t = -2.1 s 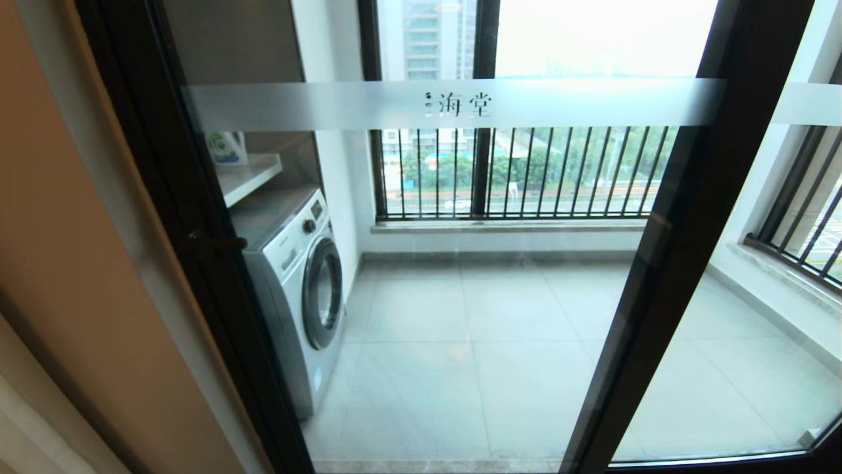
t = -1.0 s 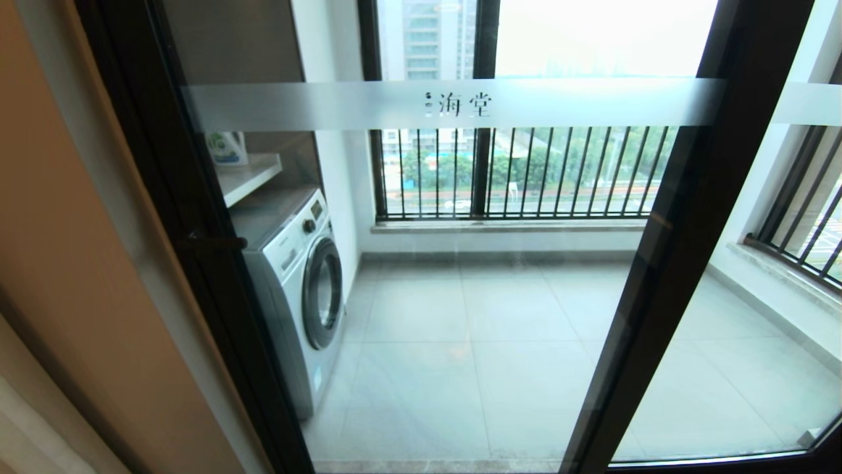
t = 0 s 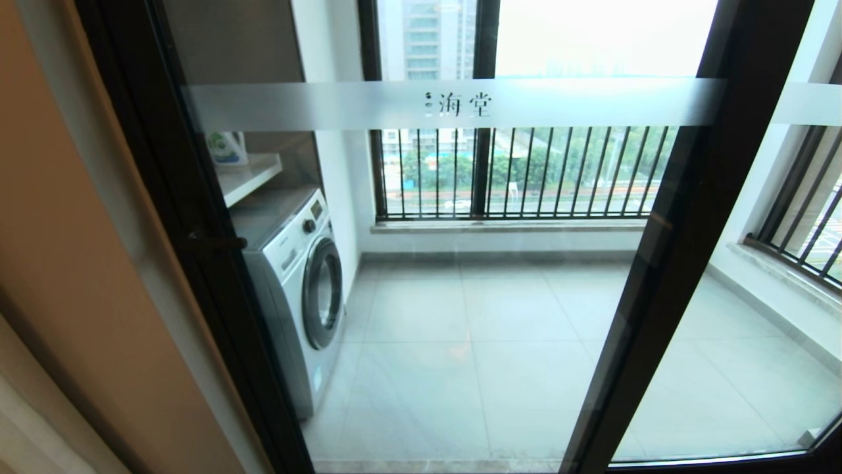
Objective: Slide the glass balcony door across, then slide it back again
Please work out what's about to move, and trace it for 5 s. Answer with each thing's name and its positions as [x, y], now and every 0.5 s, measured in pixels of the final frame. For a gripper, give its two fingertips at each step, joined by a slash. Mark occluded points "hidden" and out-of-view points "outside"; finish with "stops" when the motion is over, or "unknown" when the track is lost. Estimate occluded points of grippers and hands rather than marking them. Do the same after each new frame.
left gripper: outside outside outside outside outside outside [191, 203]/[193, 209] [228, 206]/[230, 211] [232, 209]/[235, 215] [229, 216]/[232, 222] [230, 225]/[233, 231]

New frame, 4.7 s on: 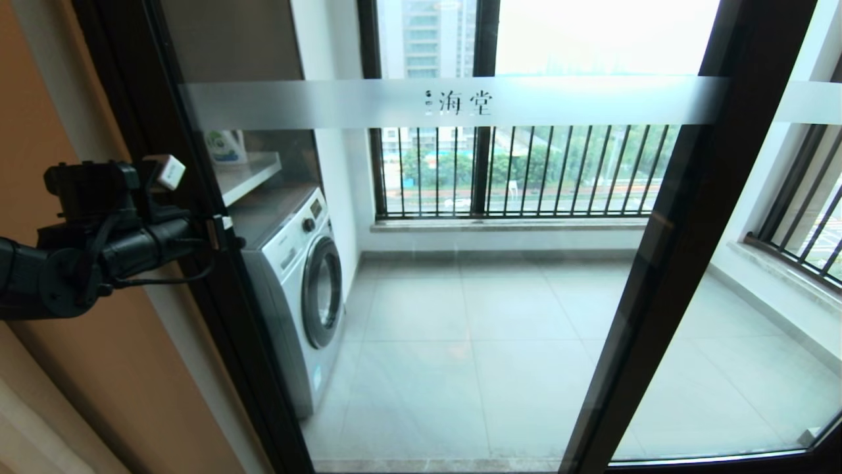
left gripper: [229, 219]/[232, 224] [232, 231]/[234, 236] [233, 236]/[236, 241] [238, 260]/[240, 265] [233, 265]/[236, 271] [225, 271]/[228, 276] [221, 272]/[223, 277] [218, 272]/[221, 277] [214, 262]/[217, 269] [222, 257]/[224, 262] [224, 265]/[227, 270]

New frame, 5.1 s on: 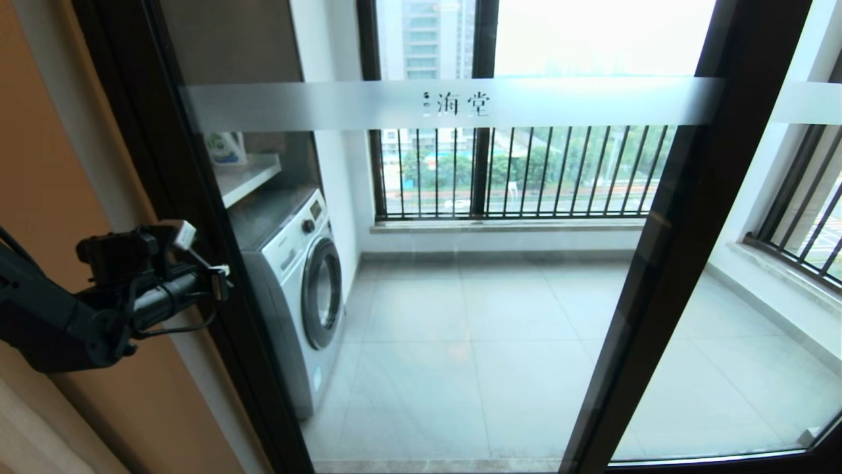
left gripper: [225, 267]/[228, 273] [214, 273]/[217, 278] [212, 275]/[214, 280] [200, 270]/[203, 276] [189, 264]/[192, 271] [177, 259]/[180, 265] [163, 252]/[166, 257] [163, 249]/[165, 255] [173, 248]/[176, 253] [182, 247]/[184, 252] [186, 246]/[189, 252]

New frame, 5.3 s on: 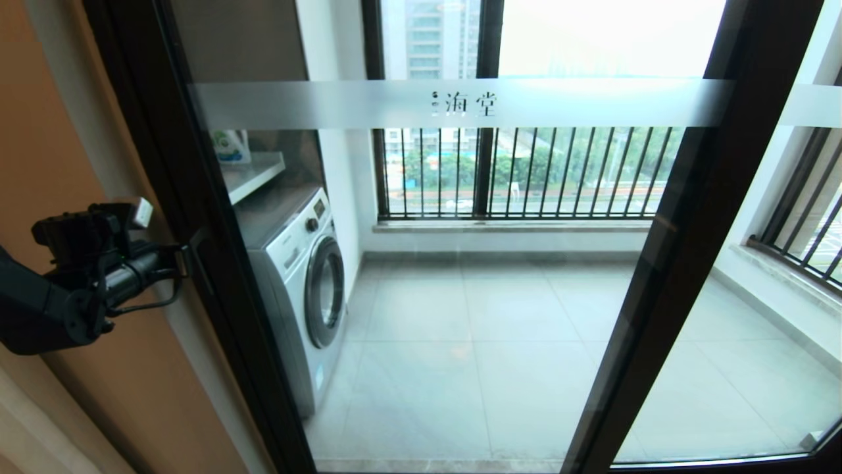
black-framed sliding glass door: [459, 219] [460, 219] [460, 219] [460, 219] [461, 219] [484, 220] [513, 221] [549, 223] [586, 225] [624, 228] [639, 229]
left gripper: [188, 246]/[191, 252] [188, 246]/[191, 251] [188, 245]/[191, 250] [187, 245]/[190, 250] [187, 245]/[189, 250] [212, 244]/[215, 250] [247, 244]/[250, 249] [271, 238]/[274, 244] [291, 231]/[293, 237] [310, 224]/[313, 230] [359, 220]/[362, 225]

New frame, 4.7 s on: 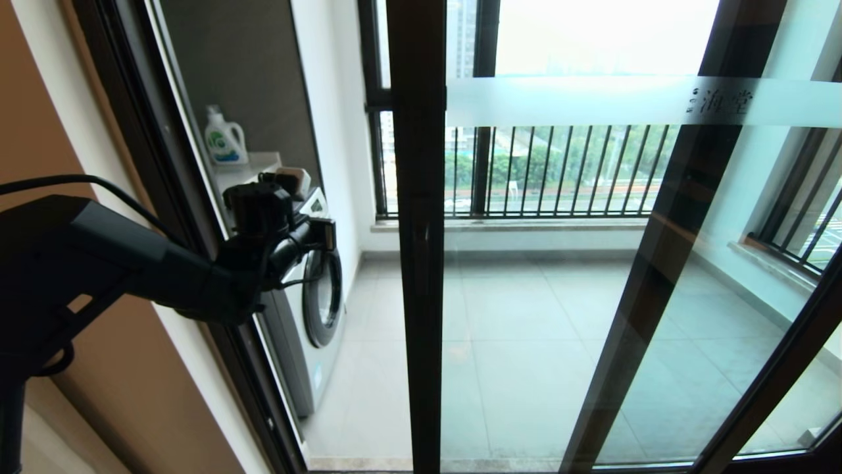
black-framed sliding glass door: [634, 229] [642, 229] [642, 229] [651, 230] [661, 231] [674, 231] [684, 232] stops
left gripper: [331, 221]/[334, 226] [382, 219]/[385, 224] [413, 228]/[416, 233] [430, 230]/[433, 235] [444, 232]/[447, 238] [441, 237]/[443, 243] [416, 236]/[419, 241] [322, 217]/[326, 222] [113, 213]/[118, 221] outside outside

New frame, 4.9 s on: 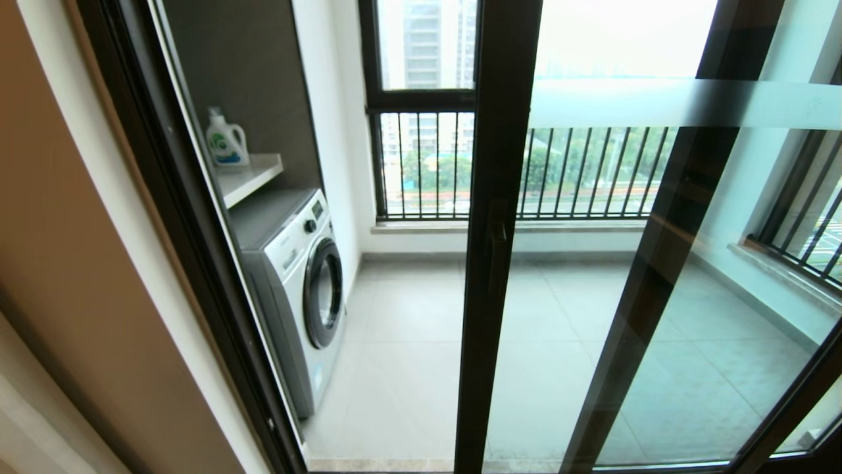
right gripper: outside outside outside outside outside outside outside [726, 280]/[722, 288] [622, 277]/[619, 285] [559, 254]/[557, 261] [521, 257]/[519, 263]

